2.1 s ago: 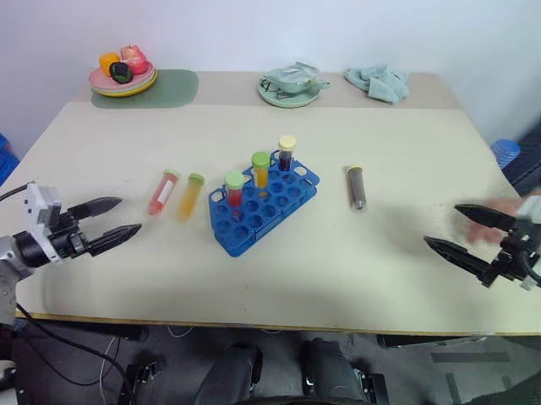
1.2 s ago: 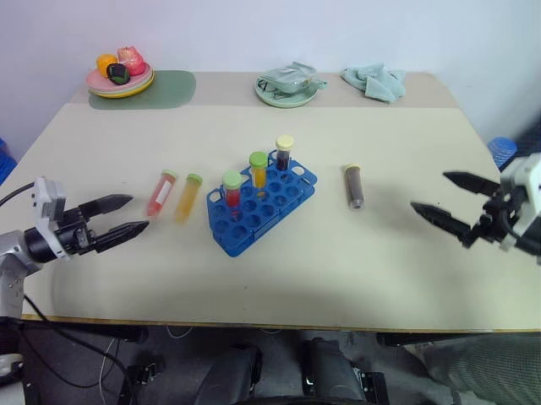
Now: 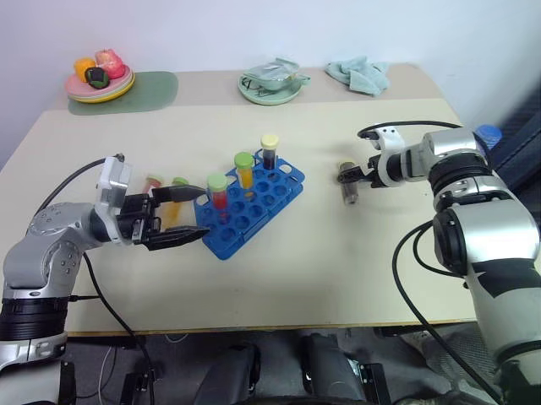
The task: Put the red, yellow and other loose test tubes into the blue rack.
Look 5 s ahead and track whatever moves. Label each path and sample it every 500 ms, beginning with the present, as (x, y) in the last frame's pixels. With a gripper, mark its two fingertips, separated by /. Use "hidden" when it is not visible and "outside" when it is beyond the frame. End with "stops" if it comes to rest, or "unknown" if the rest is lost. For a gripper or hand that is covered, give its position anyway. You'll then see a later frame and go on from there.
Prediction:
dark brown test tube with cream cap: (348, 183) (343, 182) (334, 181) (329, 158) (323, 131) (301, 136) (286, 137) (279, 159) (287, 156) (287, 158) (284, 166)
left gripper: (207, 192)/(211, 230) (214, 205)/(219, 247) (213, 208)/(222, 250) (210, 214)/(222, 254) (204, 216)/(215, 253) (190, 214)/(205, 246) (178, 210)/(196, 239) (174, 208)/(193, 237) (170, 208)/(191, 237) (166, 207)/(185, 238) (167, 206)/(185, 238)
right gripper: (341, 173)/(337, 179) (344, 171)/(327, 177) (338, 172)/(323, 177) (334, 149)/(317, 155) (329, 121)/(310, 128) (309, 127)/(289, 131) (295, 127)/(275, 131) (288, 148)/(269, 151) (295, 145)/(277, 147) (296, 149)/(278, 150) (292, 156)/(273, 160)

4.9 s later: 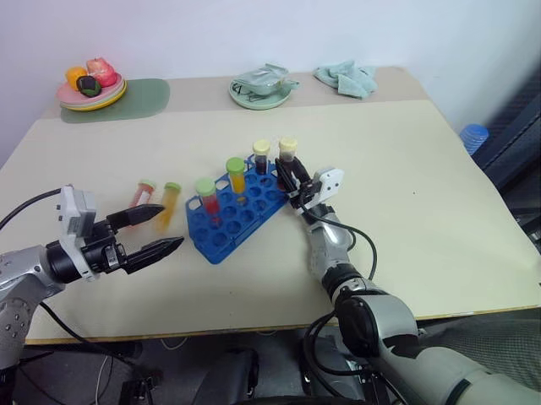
dark brown test tube with cream cap: (286, 164) (284, 171) (291, 173) (291, 174) (296, 172) stops
yellow test tube with green cap: (167, 208) (170, 207) (175, 204) (172, 203) (176, 201) (176, 201) (177, 201) (177, 201) (201, 161) (225, 120) (264, 125)
left gripper: (166, 207)/(184, 238) (160, 190)/(182, 214) (139, 151)/(170, 155) (161, 149)/(199, 159) (154, 170)/(185, 183) (164, 178)/(197, 187) (168, 180)/(198, 186) (169, 183)/(200, 191) (193, 142)/(220, 149) (217, 101)/(240, 107) (257, 104)/(276, 111)
right gripper: (294, 157)/(276, 159) (297, 146)/(274, 161) (317, 124)/(291, 155) (330, 156)/(327, 200) (287, 130)/(290, 176) (271, 124)/(272, 167) (270, 124)/(271, 167) (272, 127)/(272, 170) (293, 137)/(287, 179) (313, 148)/(303, 187) (335, 168)/(316, 202)

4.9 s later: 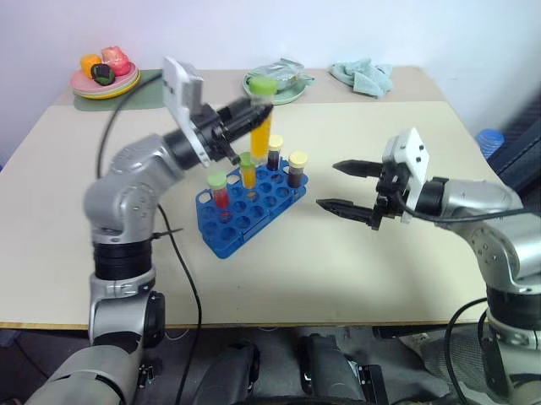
yellow test tube with green cap: (261, 120) (276, 144) (272, 160) (270, 169) (274, 175) (278, 181) (276, 187) (274, 191) (275, 192) (273, 191) (270, 191)
left gripper: (254, 99)/(273, 105) (270, 126)/(287, 133) (267, 143)/(285, 152) (262, 154)/(282, 160) (266, 162)/(286, 168) (270, 170)/(289, 175) (269, 168)/(295, 187) (243, 135)/(276, 164) (175, 131)/(206, 148) (139, 158)/(162, 169) (141, 171)/(157, 185)
right gripper: (332, 165)/(316, 201) (344, 176)/(317, 207) (346, 179)/(320, 208) (347, 183)/(322, 213) (349, 185)/(324, 215) (352, 187)/(326, 216) (353, 185)/(326, 214) (345, 178)/(320, 207) (333, 172)/(310, 201) (325, 168)/(303, 198) (323, 171)/(302, 200)

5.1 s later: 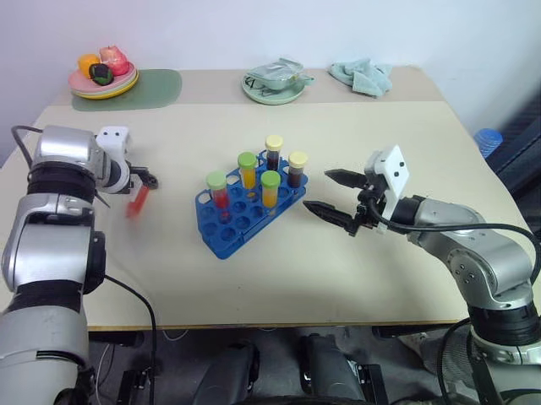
red test tube with white label: (139, 195) (141, 195) (139, 193) (138, 193) (142, 195) (150, 194) (154, 172) (165, 121) (228, 104) (250, 176) (245, 188)
left gripper: (142, 172)/(156, 186) (139, 180)/(162, 193) (139, 176)/(163, 188) (139, 177)/(167, 190) (144, 172)/(174, 181) (148, 176)/(169, 184) (148, 154)/(164, 158) (157, 103)/(175, 106) (214, 81)/(235, 83) (244, 154)/(261, 167) (239, 168)/(256, 180)
right gripper: (324, 172)/(303, 202) (294, 159)/(282, 203) (287, 165)/(280, 205) (287, 165)/(280, 206) (282, 167)/(276, 208) (282, 166)/(276, 208) (285, 167)/(279, 208) (295, 171)/(286, 209) (319, 181)/(302, 213) (330, 190)/(309, 220) (334, 194)/(311, 222)

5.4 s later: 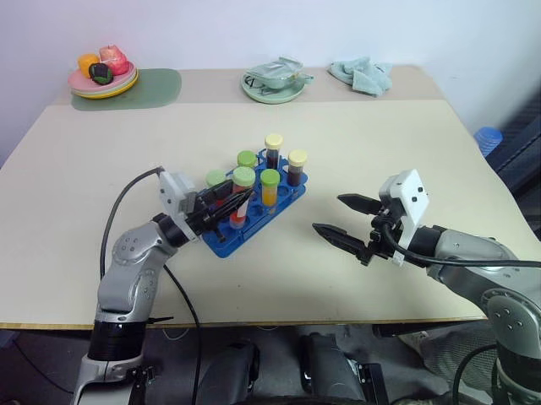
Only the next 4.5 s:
red test tube with white label: (241, 197) (232, 206) (214, 212) (237, 216) (254, 201) (250, 199) (250, 203) (247, 207) (244, 213) (244, 216)
left gripper: (234, 180)/(253, 190) (224, 191)/(243, 201) (203, 199)/(223, 207) (227, 200)/(247, 209) (247, 183)/(265, 193) (244, 181)/(262, 191) (244, 186)/(262, 197) (241, 190)/(266, 212) (226, 192)/(250, 217) (200, 186)/(222, 211)
right gripper: (337, 197)/(312, 224) (339, 193)/(313, 220) (337, 189)/(311, 217) (336, 191)/(310, 218) (339, 190)/(310, 217) (338, 193)/(311, 220) (339, 192)/(310, 218) (338, 192)/(310, 218) (341, 202)/(315, 228) (353, 216)/(329, 240)

